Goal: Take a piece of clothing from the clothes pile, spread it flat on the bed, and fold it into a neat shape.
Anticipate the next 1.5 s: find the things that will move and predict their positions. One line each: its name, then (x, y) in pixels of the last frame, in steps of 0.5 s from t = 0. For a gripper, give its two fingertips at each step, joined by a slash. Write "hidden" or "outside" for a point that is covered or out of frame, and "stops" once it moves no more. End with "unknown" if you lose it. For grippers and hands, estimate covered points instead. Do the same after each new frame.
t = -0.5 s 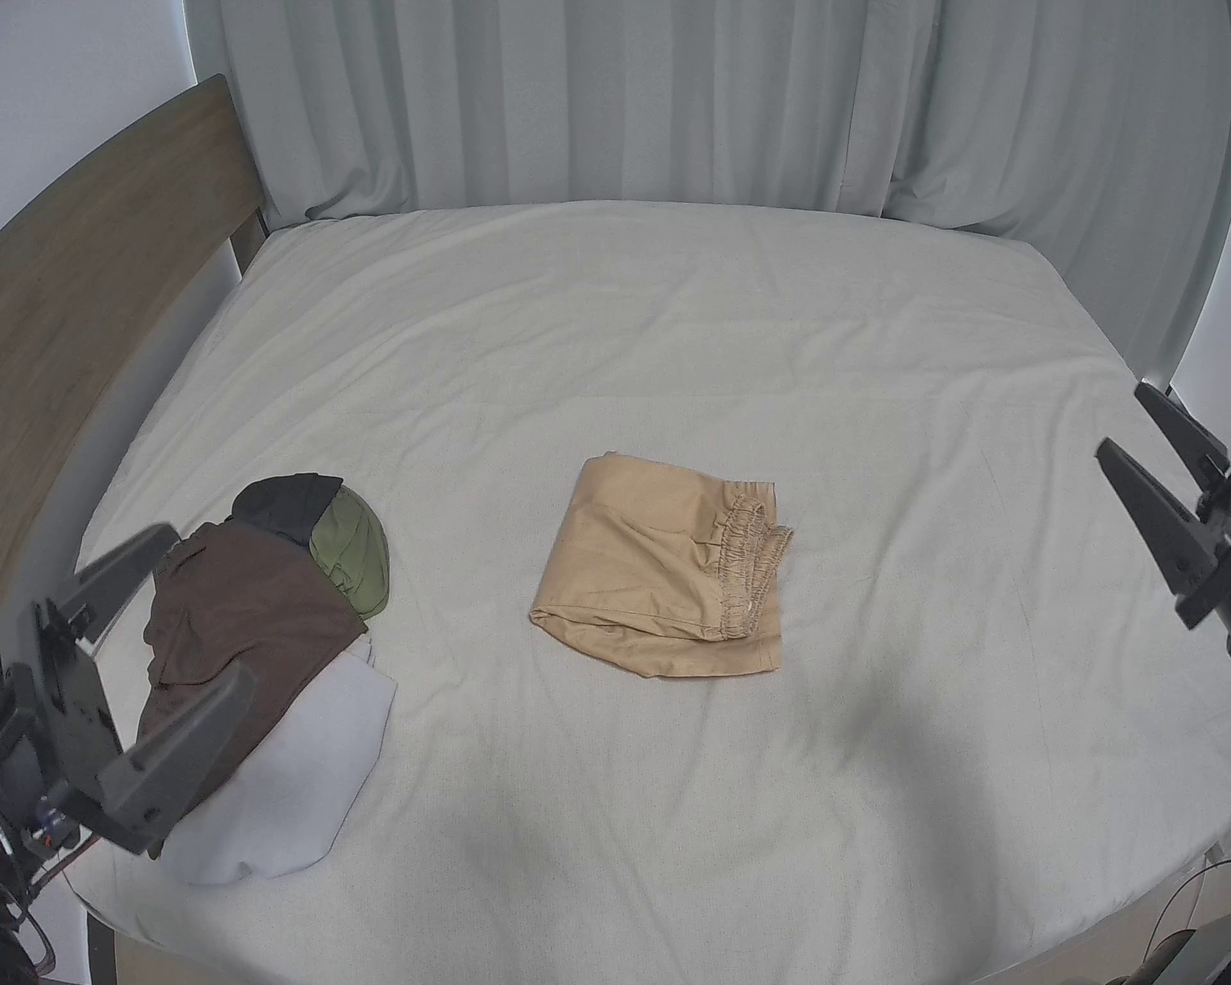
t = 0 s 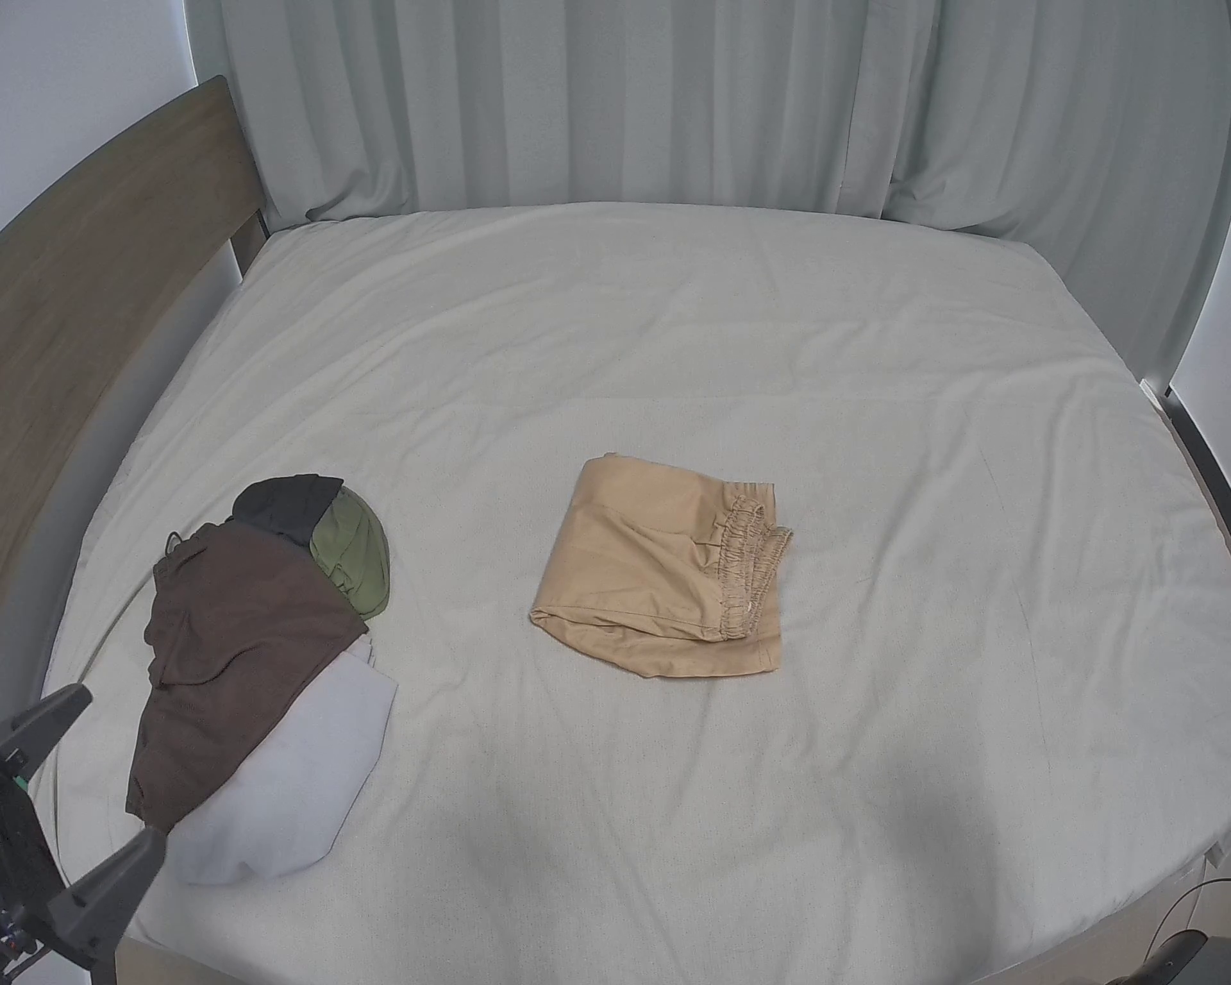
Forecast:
robot's left gripper: (89, 692)/(156, 828) (44, 765)/(118, 906) (91, 824)/(176, 904) (74, 829)/(162, 883)
robot's right gripper: outside (1213, 807)/outside (1165, 818)/(1229, 773) (1159, 825)/(1224, 779)

